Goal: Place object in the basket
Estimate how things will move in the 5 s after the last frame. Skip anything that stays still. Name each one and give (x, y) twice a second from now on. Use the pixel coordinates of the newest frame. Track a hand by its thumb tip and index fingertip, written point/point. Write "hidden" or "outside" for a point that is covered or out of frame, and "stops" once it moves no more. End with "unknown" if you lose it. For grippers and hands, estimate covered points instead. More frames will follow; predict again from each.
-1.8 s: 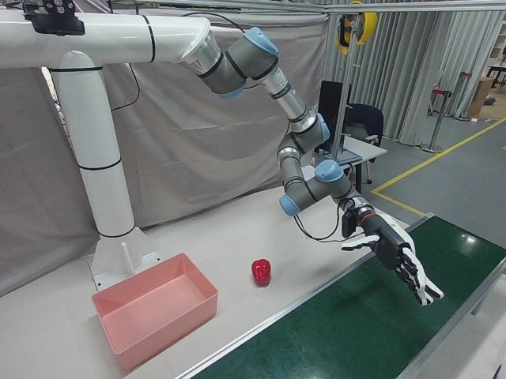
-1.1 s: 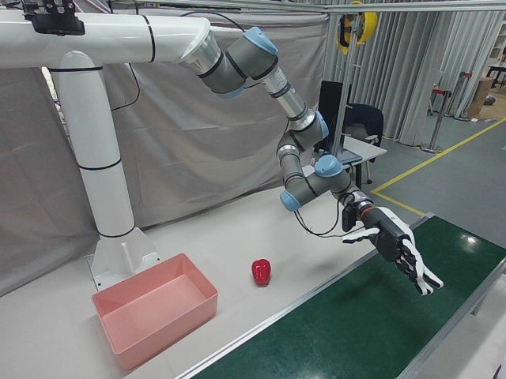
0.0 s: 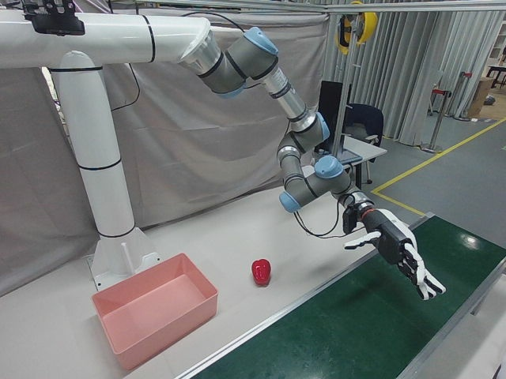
five-fingered robot hand: (345, 247)/(425, 298) (347, 253)/(430, 308) (350, 260)/(435, 317) (352, 266)/(440, 326) stops

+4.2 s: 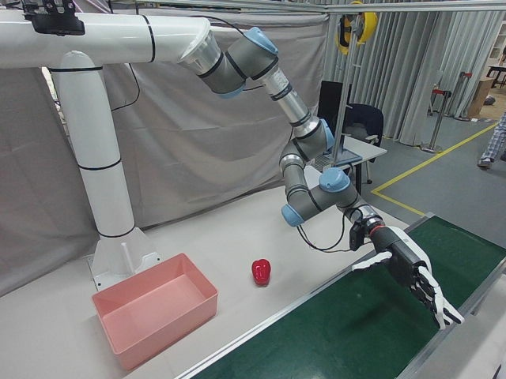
red and yellow Iron Man plush toy: hidden hidden hidden hidden hidden hidden hidden (226, 377) (235, 374) (246, 371) (259, 368)

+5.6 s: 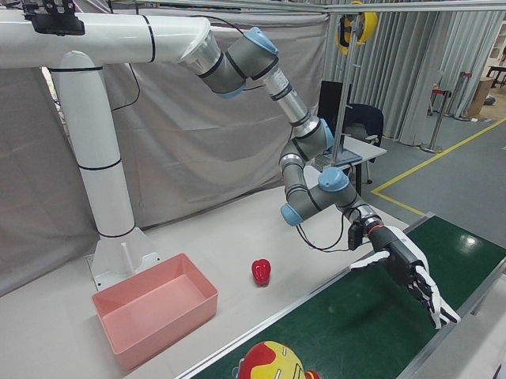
red and yellow Iron Man plush toy: (274, 365) (286, 362) (298, 359) (310, 355) (320, 350) (331, 346) (339, 340) (346, 335) (353, 329) (350, 322) (323, 297)
five-fingered robot hand: (350, 267)/(438, 328) (349, 267)/(437, 329) (347, 267)/(436, 329) (341, 271)/(431, 332) (333, 277)/(424, 335) (324, 283)/(417, 339) (318, 289)/(407, 344) (314, 294)/(395, 349) (311, 300)/(382, 351) (315, 307)/(355, 326) (296, 280)/(332, 301)

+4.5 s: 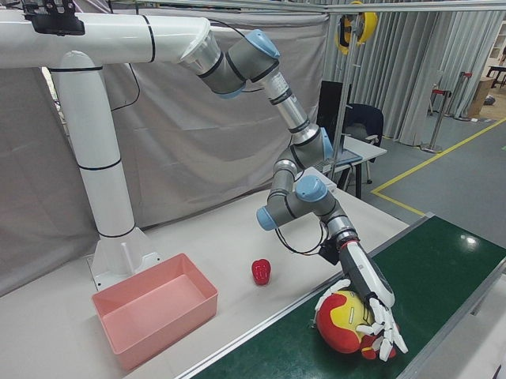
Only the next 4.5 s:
red and yellow Iron Man plush toy: (352, 324) (325, 299) (273, 290) (204, 295) (182, 291) (161, 287) (143, 286) (144, 298) (142, 305) (138, 312)
five-fingered robot hand: (316, 309)/(357, 328) (297, 282)/(334, 303) (254, 270)/(279, 296) (193, 271)/(203, 305) (174, 265)/(178, 300) (154, 259)/(154, 295) (138, 251)/(133, 291) (140, 230)/(132, 287) (145, 221)/(140, 270) (149, 214)/(150, 250)

